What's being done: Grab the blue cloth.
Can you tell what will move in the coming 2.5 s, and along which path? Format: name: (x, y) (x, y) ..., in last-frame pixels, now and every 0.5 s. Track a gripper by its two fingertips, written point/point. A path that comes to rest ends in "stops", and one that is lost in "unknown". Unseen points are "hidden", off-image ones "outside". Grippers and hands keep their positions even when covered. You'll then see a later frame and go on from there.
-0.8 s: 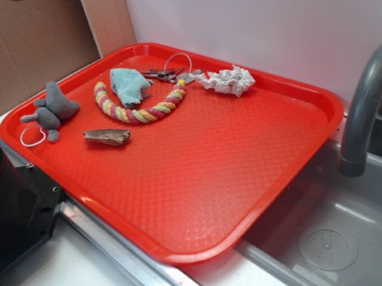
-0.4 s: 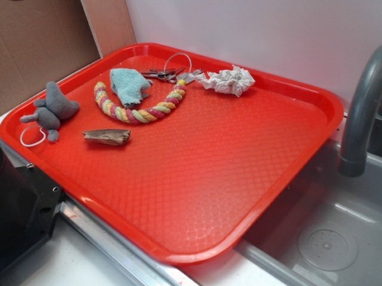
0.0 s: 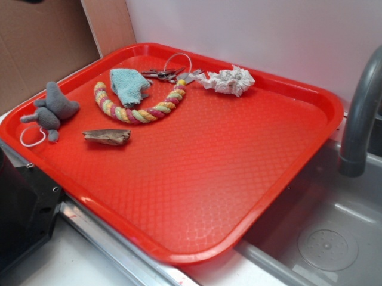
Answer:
black robot gripper: outside (43, 14)/(85, 21) (64, 45)/(110, 48) (89, 75)/(133, 80) (110, 86)/(149, 92) (124, 89)/(150, 95)

